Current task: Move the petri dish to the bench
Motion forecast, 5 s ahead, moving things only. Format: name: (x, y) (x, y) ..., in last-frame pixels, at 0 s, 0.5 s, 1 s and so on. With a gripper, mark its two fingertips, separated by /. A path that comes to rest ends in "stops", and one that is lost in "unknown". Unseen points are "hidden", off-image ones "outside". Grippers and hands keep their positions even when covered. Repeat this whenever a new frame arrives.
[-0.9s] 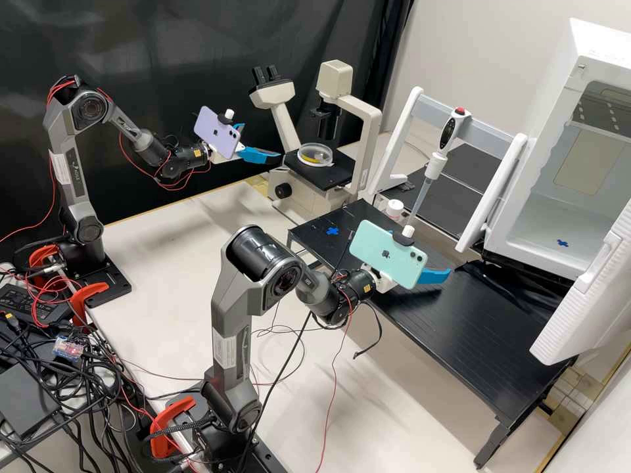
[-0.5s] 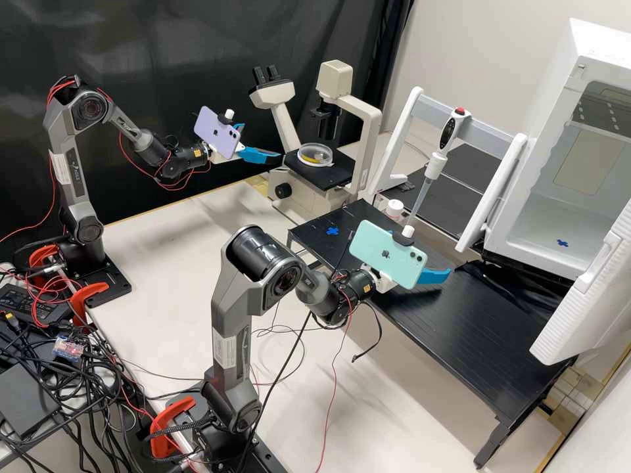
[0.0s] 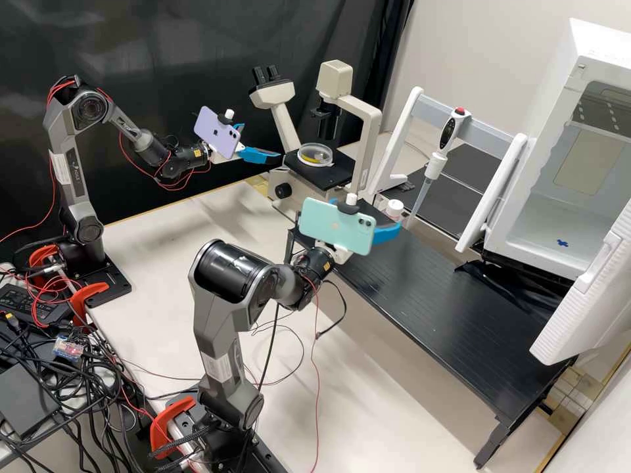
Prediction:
clear petri dish with yellow contents: (315, 155) (315, 155) (315, 155) (315, 155) (315, 155) (315, 155) (317, 155) (321, 156) (325, 158) (322, 160) (323, 166)
robot's right gripper: (399, 226)/(343, 202) (359, 173)/(302, 164) (344, 159)/(291, 149) (342, 156)/(292, 140) (343, 160)/(295, 147) (338, 163)/(311, 155) (339, 164)/(312, 156) (342, 165)/(315, 157) (344, 172)/(317, 163) (339, 171)/(312, 163) (333, 172)/(303, 164)

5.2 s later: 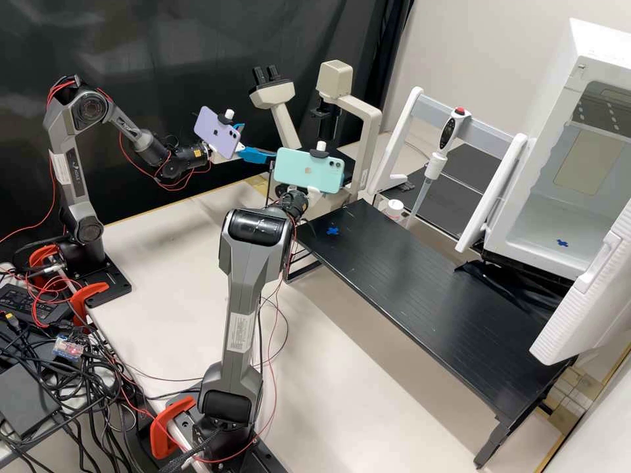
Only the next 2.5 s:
clear petri dish with yellow contents: (325, 169) (349, 196) (341, 223) (337, 227) stops
robot's right gripper: (343, 174)/(312, 165) (369, 200)/(337, 189) (359, 229)/(326, 218) (364, 241)/(309, 223) (365, 245)/(307, 227) (391, 244)/(330, 209)

